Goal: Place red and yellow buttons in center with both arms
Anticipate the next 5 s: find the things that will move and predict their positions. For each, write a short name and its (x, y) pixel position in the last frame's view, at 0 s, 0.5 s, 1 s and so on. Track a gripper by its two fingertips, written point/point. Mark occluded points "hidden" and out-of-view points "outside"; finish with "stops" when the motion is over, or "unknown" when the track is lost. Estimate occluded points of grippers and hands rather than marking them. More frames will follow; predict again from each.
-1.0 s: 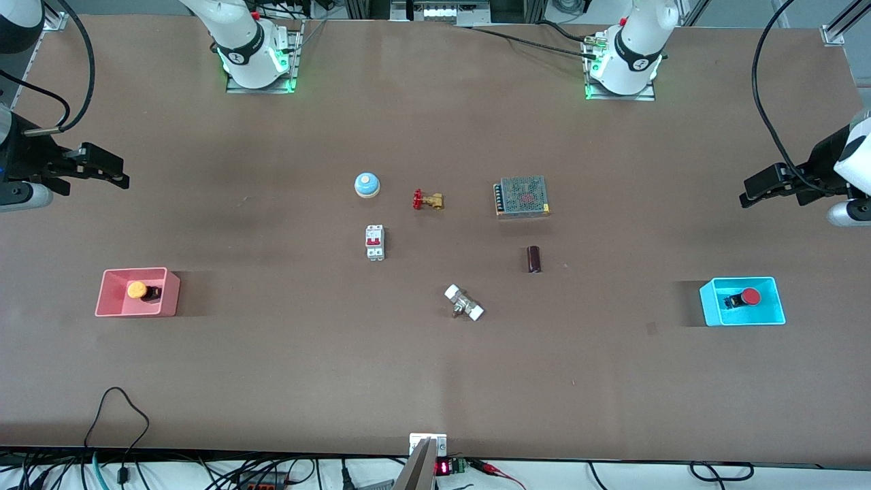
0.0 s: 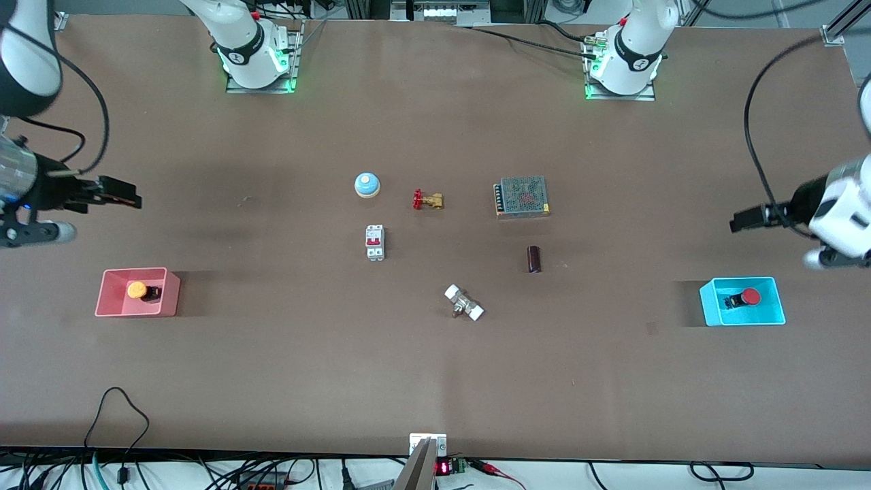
red push button: (743, 298) (743, 298) (743, 298) (743, 298) (743, 298) (743, 298) (743, 298) (756, 298) (748, 275) (709, 248) (674, 249)
robot's left gripper: (732, 226)/(780, 222) (759, 275)/(802, 267) (750, 305)/(790, 299) (740, 311)/(778, 308) (731, 306)/(769, 306) (724, 300)/(760, 301) (724, 298)/(748, 299) (730, 300)/(747, 301) (755, 280)/(775, 282) (662, 240)/(680, 241) (637, 249)/(654, 250)
robot's right gripper: (87, 208)/(136, 203) (99, 271)/(148, 260) (97, 286)/(141, 278) (112, 286)/(152, 279) (109, 293)/(148, 285) (117, 298)/(156, 289) (120, 299)/(158, 288) (116, 300)/(155, 289) (120, 299)/(157, 289) (129, 299)/(154, 292) (137, 298)/(151, 294)

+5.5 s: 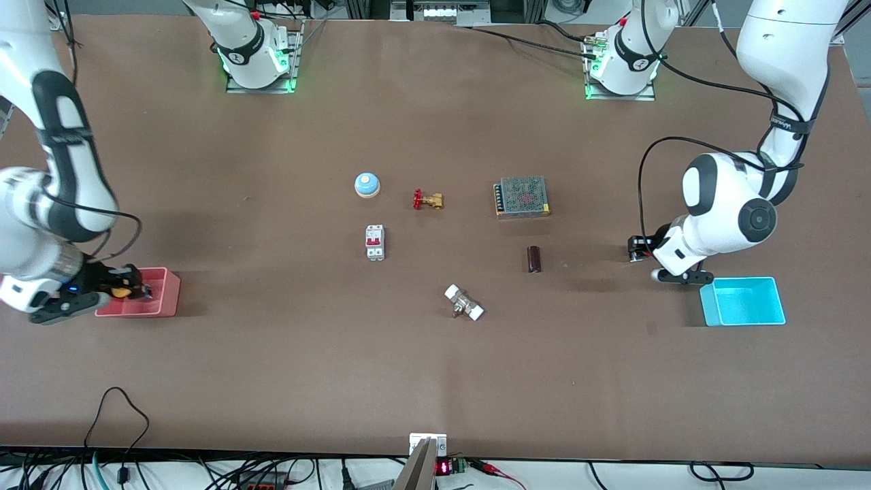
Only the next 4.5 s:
yellow push button: (129, 290) (152, 257) (230, 266) (252, 260) (263, 263) stops
robot's left gripper: (629, 250)/(644, 250) (622, 247)/(638, 249) (623, 254)/(654, 256) (674, 272)/(715, 275) (726, 262)/(772, 261) (759, 232)/(810, 229) (758, 219)/(809, 216) (755, 219)/(806, 216) (755, 219)/(806, 216) (749, 216)/(799, 213)
robot's right gripper: (125, 295)/(139, 291) (143, 262)/(160, 258) (228, 273)/(243, 271) (247, 265)/(261, 264) (255, 268)/(269, 266) (260, 268)/(274, 266) (244, 273)/(279, 269) (130, 218)/(179, 220) (85, 174)/(137, 179) (93, 184)/(145, 188)

